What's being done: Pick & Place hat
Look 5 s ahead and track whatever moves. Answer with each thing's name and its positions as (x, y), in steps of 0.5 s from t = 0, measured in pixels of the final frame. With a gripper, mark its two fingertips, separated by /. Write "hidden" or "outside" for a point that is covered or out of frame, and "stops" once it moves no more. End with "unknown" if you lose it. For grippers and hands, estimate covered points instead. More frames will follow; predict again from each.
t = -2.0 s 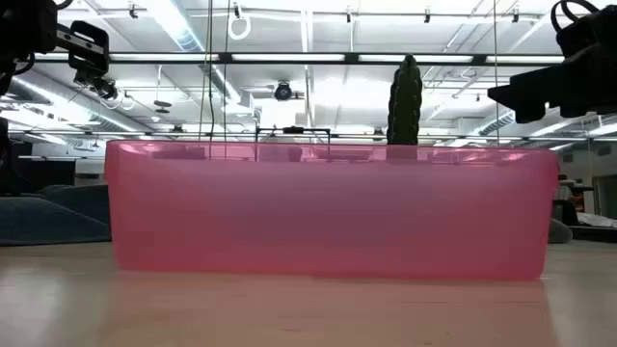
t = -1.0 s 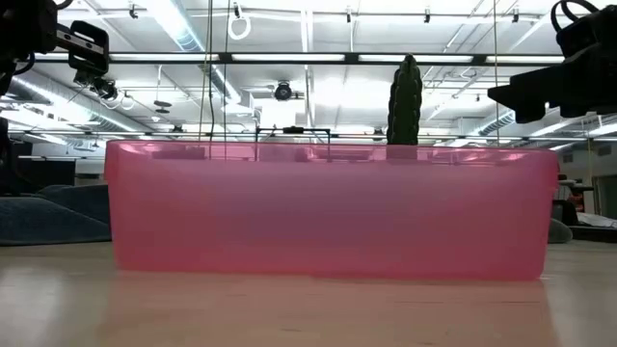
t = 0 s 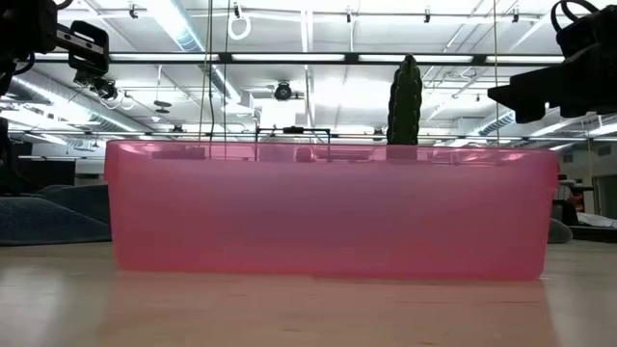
right gripper: (488, 91)/(489, 95) (488, 91)/(489, 95) (488, 91)/(489, 95) (488, 91)/(489, 95) (488, 91)/(489, 95) (488, 91)/(489, 96) (489, 91)/(490, 96) (489, 91)/(490, 96) (496, 56)/(503, 86) (508, 5)/(523, 71) outside

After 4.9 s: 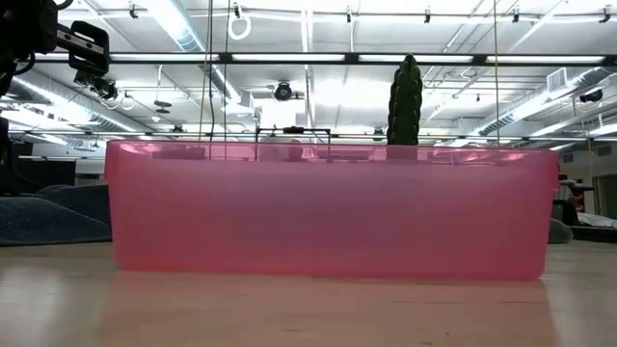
dark blue cap: hidden hidden hidden hidden hidden hidden hidden hidden hidden (449, 41) (365, 48)

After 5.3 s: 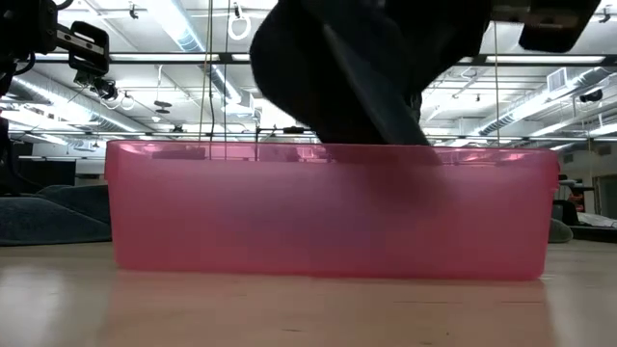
dark blue cap: (355, 85) (331, 128) (345, 222) stops
right gripper: (397, 94)/(407, 97) (372, 123)/(388, 128) (359, 115)/(392, 123) (376, 94)/(401, 100) (406, 109)/(426, 109) (435, 123)/(450, 117) (458, 142)/(474, 135) (468, 184)/(490, 181) (476, 212)/(497, 211) (481, 214)/(497, 214) (485, 212)/(492, 212)

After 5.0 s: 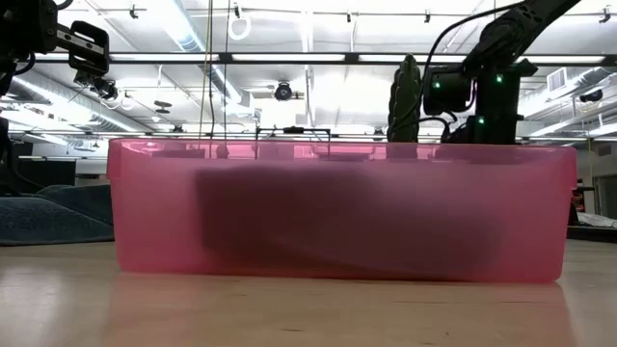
dark gray fabric hat: hidden hidden (374, 115) (351, 108) (330, 127) (318, 144) (318, 144) (313, 161) (314, 177) (316, 188) (316, 188)
right gripper: (485, 212)/(492, 212) (443, 161)/(448, 163) (388, 118)/(393, 122) (369, 116)/(374, 120) (350, 134)/(355, 138) (341, 145)/(346, 148) (341, 145)/(346, 148) (339, 144)/(347, 148) (337, 119)/(347, 130) (335, 91)/(346, 109) (335, 68)/(344, 86)

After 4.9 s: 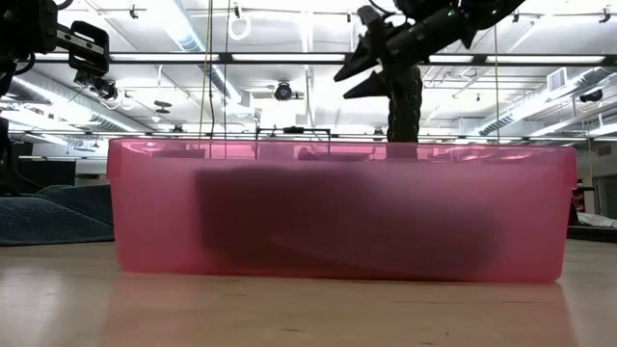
right gripper: (334, 80)/(343, 97) (342, 22)/(346, 40) (413, 6)/(418, 8) (468, 0)/(475, 0) (487, 0)/(495, 1) (483, 29)/(488, 30) (470, 101)/(473, 105) (469, 122)/(470, 127) (469, 127)/(470, 132) stops

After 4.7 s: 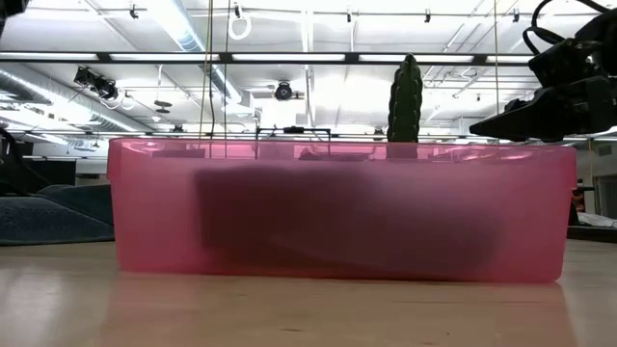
black flat hat: hidden hidden hidden hidden hidden hidden hidden hidden hidden (305, 123) (303, 142)
left gripper: outside outside outside outside outside outside outside outside outside (314, 113)/(320, 108) (313, 135)/(319, 131)

